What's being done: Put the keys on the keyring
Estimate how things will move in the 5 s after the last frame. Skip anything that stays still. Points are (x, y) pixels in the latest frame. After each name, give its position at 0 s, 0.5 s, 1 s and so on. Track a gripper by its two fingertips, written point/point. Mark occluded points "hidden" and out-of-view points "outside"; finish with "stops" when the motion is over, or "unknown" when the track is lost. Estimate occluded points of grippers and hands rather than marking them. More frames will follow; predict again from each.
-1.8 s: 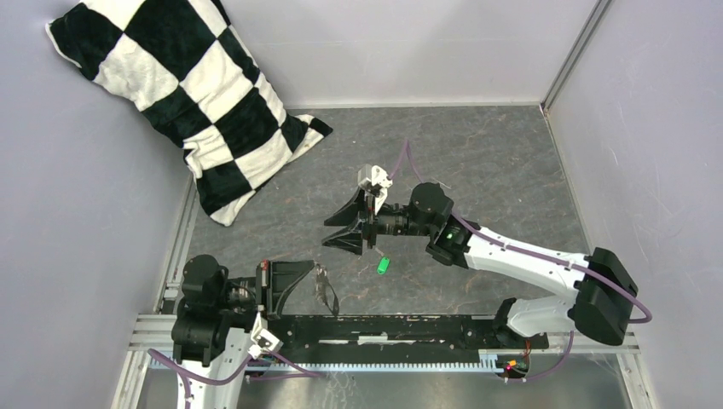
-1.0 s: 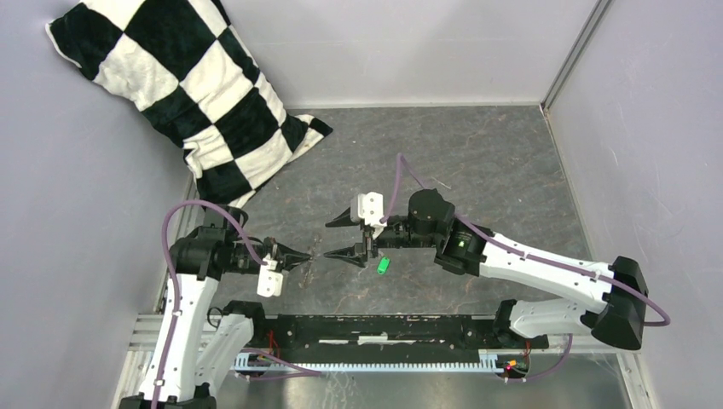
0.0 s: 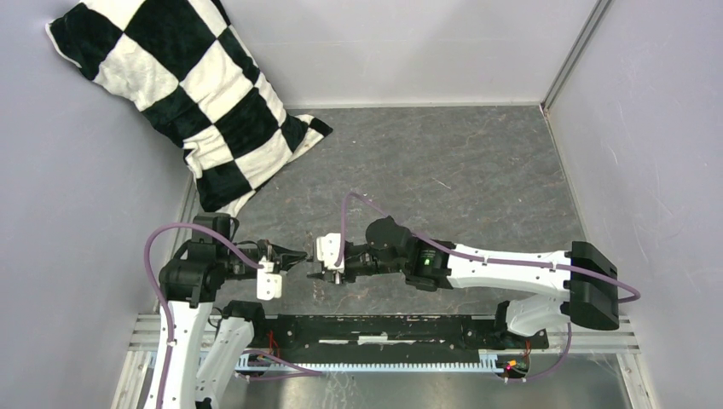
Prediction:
robot's right gripper: (308, 274)/(308, 260) (310, 274)/(310, 256) (311, 272)/(311, 252) (311, 256)/(312, 237) (306, 266)/(305, 251) (308, 269)/(307, 255) (306, 265)/(306, 263) (316, 264)/(316, 264) (312, 257)/(312, 257) stops

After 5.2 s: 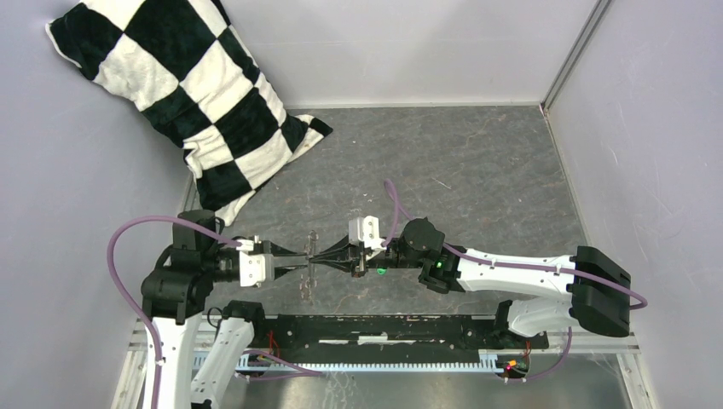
robot's left gripper: (307, 255)/(307, 263) (307, 257)/(307, 261) (307, 260)/(307, 260) (307, 260)/(307, 260) (306, 260)/(306, 260) (306, 258)/(306, 265) (306, 261)/(306, 261) (307, 273)/(307, 273) stops
robot's right gripper: (310, 258)/(310, 258) (308, 261)/(308, 261) (310, 262)/(310, 256) (310, 258)/(310, 249) (310, 260)/(310, 259) (309, 259)/(309, 259) (309, 262)/(309, 258) (346, 241)/(350, 220) (385, 268)/(397, 255) (387, 260)/(396, 255) (385, 257)/(392, 253)

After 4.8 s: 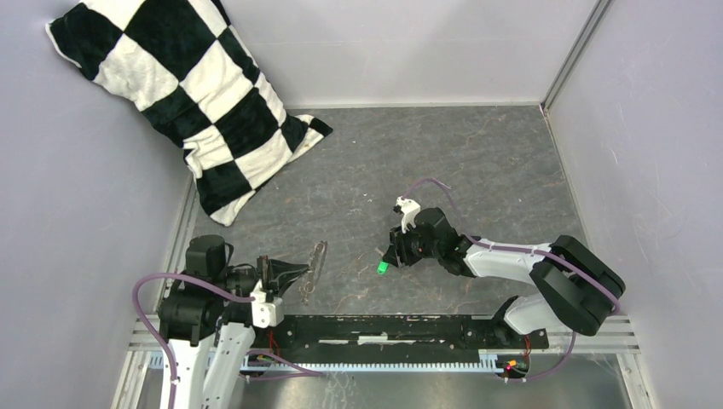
key with green tag: (382, 263) (382, 263) (382, 263) (376, 254) (359, 253) (358, 272) (382, 297) (386, 296) stops
robot's right gripper: (384, 258)/(391, 253) (387, 259)/(392, 256) (387, 258)/(388, 256) (384, 242)/(384, 242) (360, 248)/(360, 248) (350, 259)/(350, 259) (388, 296)/(388, 296) (385, 285)/(384, 275) stops

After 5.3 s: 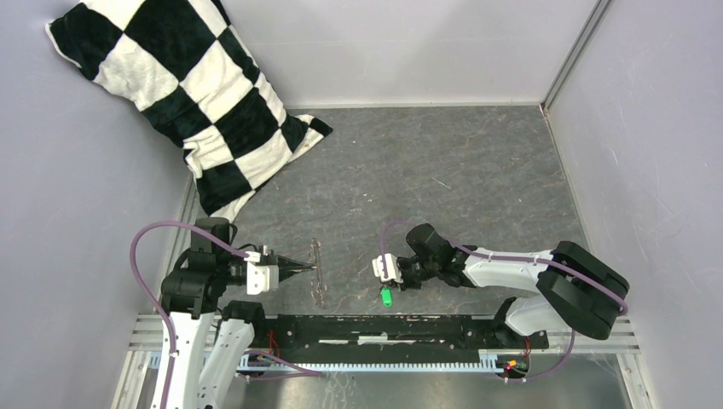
key with green tag: (386, 294) (375, 285) hidden hidden hidden hidden (327, 278) stops
robot's right gripper: (387, 287)/(386, 284) (384, 273)/(384, 273) (364, 268)/(364, 268) (344, 265)/(344, 265) (335, 263)/(335, 263) (330, 273)/(330, 273) stops

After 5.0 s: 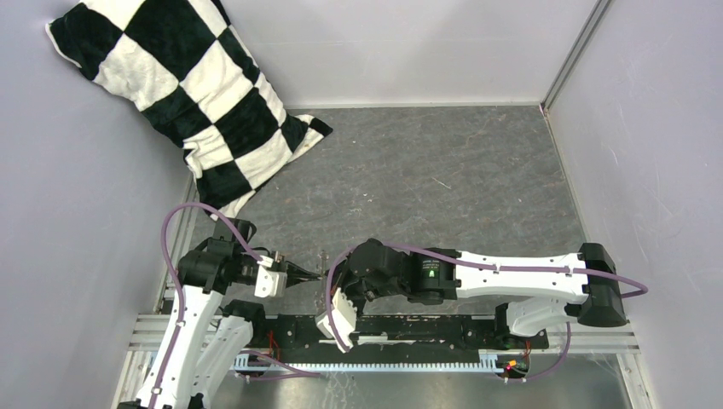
robot's right gripper: (325, 275)/(325, 275) (325, 276)/(325, 276) (324, 279)/(324, 279) (324, 281)/(324, 281) (323, 282)/(323, 282) (316, 281)/(316, 281) (313, 274)/(312, 272) (315, 257)/(310, 245) (332, 238)/(332, 225) (334, 296)/(332, 285) (328, 297)/(326, 286)

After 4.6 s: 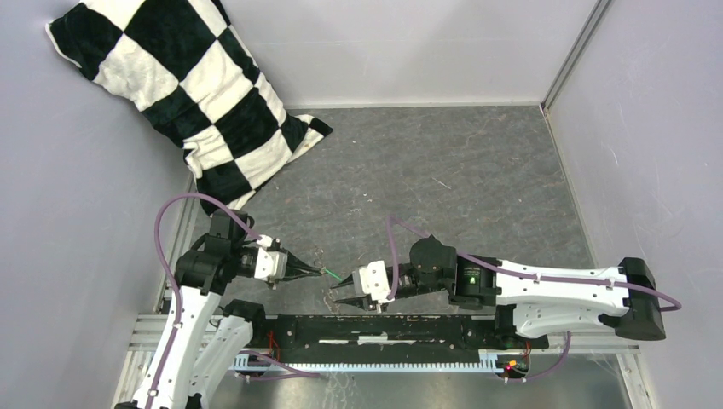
metal keyring holder with rings: (325, 278) (325, 278) (326, 278) (327, 279) (330, 280) (335, 282) (331, 284) (327, 293) (333, 297) stops
robot's left gripper: (322, 273)/(322, 273) (322, 272)/(322, 272) (321, 272)/(321, 272) (322, 272)/(322, 272) (321, 272)/(321, 272) (322, 269)/(322, 276) (323, 257)/(322, 267) (322, 253)/(320, 270) (320, 276)/(317, 289) (322, 288)/(319, 299) (324, 286)/(319, 300)
robot's right gripper: (333, 301)/(331, 289) (329, 288)/(328, 277) (329, 281)/(329, 269) (324, 275)/(324, 267) (322, 272)/(322, 272) (330, 278)/(330, 278) (330, 279)/(330, 279) (319, 285)/(319, 285) (323, 292)/(323, 292) stops

